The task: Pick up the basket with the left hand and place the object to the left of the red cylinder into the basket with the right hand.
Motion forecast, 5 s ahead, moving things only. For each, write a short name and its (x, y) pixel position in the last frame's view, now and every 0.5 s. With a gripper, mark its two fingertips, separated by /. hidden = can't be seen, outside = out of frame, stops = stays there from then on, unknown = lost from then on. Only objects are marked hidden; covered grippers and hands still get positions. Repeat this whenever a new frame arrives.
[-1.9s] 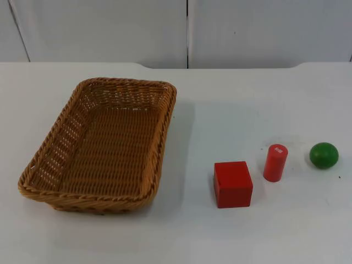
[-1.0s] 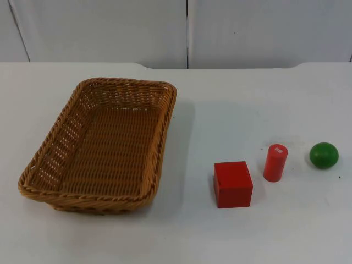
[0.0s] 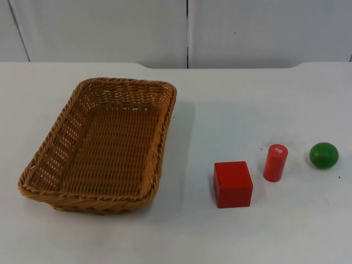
left gripper: outside outside outside (18, 11)/(0, 19) (38, 21)/(0, 29) (70, 43)/(13, 51) (82, 64)/(24, 70) (85, 96)/(32, 99) (85, 113)/(33, 117) (84, 126)/(32, 132) (83, 138)/(33, 145)

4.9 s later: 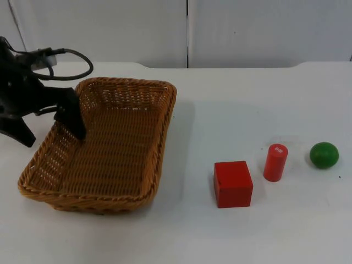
brown wicker basket: (102, 145) (102, 145) (101, 145) (100, 146) (102, 140) (97, 111) (94, 94) (86, 101) (67, 129) (62, 150) (66, 156)
left gripper: (83, 136)/(32, 144) (85, 145)/(35, 148) (80, 150)/(47, 149) (73, 151)/(61, 148) (73, 144)/(61, 141) (64, 114)/(50, 113) (57, 101)/(42, 102) (42, 109)/(25, 111) (14, 129)/(7, 132) (2, 145)/(0, 149) (4, 150)/(0, 153)

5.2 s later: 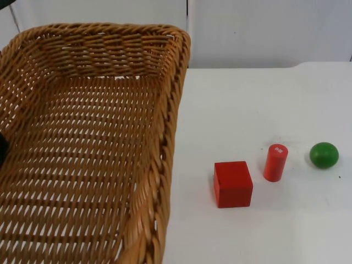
brown wicker basket: (67, 155) (67, 155) (67, 155) (67, 155) (67, 154) (67, 153) (68, 152) (69, 150) (73, 145) (76, 141) (76, 140)
left gripper: (4, 150)/(0, 153) (4, 150)/(0, 153) (4, 150)/(0, 153) (4, 149)/(0, 153) (5, 149)/(0, 152) (5, 149)/(0, 152) (6, 149)/(0, 152) (7, 149)/(0, 153) (10, 148)/(0, 152) (13, 147)/(0, 150) (14, 146)/(0, 149)
right gripper: outside outside outside outside outside outside outside outside (242, 157)/(251, 105) (235, 186)/(236, 131) (235, 218)/(233, 155)

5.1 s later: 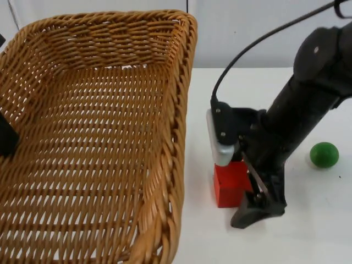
red cube: (233, 184) (233, 184) (233, 184) (233, 183) (230, 148) (261, 139) (296, 83) (335, 38) (334, 14) (322, 0) hidden
right gripper: (235, 224)/(232, 160) (232, 224)/(229, 161) (228, 217)/(228, 164) (225, 207)/(227, 167) (222, 172)/(226, 132) (252, 166)/(255, 121) (284, 116)/(290, 62) (320, 75)/(327, 17) (316, 41)/(324, 4) (301, 16)/(311, 0) outside

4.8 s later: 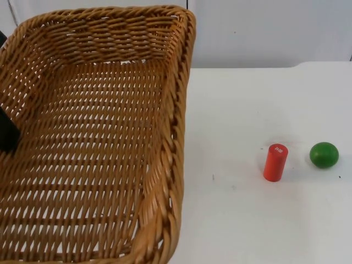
brown wicker basket: (76, 135) (76, 135) (76, 135) (76, 139) (76, 141) (76, 141) (76, 142) (75, 142) (75, 135) (80, 132) (91, 147)
red cube: hidden (117, 26) (110, 55) (105, 82) (102, 91) (102, 91) (103, 92) (103, 93) (102, 87) (106, 84) (118, 106)
left gripper: (15, 142)/(0, 145) (15, 142)/(0, 145) (15, 142)/(0, 145) (14, 144)/(0, 147) (14, 145)/(0, 148) (14, 145)/(0, 148) (14, 145)/(0, 148) (13, 145)/(0, 148) (15, 138)/(0, 141) (24, 133)/(7, 135) (44, 149)/(27, 148)
right gripper: outside (95, 51)/(111, 4) (89, 83)/(105, 35) (83, 99)/(104, 42) (80, 57)/(105, 16) outside outside outside outside outside outside

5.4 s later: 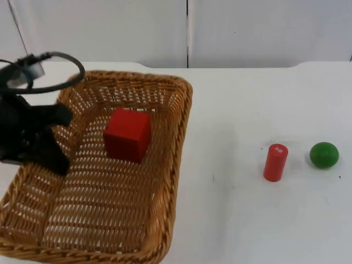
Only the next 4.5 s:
brown wicker basket: (101, 166) (114, 146) (120, 138) (108, 142) (105, 144) stops
red cube: (128, 135) (140, 120) (142, 115) (132, 119) (130, 122) (130, 123) (132, 124) (133, 127) stops
left gripper: (65, 170)/(49, 167) (85, 151)/(72, 147) (92, 141)/(80, 138) (83, 147)/(71, 143) (80, 149)/(68, 145) (80, 149)/(69, 145) (84, 140)/(67, 141) (92, 121)/(61, 132) (94, 106)/(54, 128) (78, 104)/(32, 127)

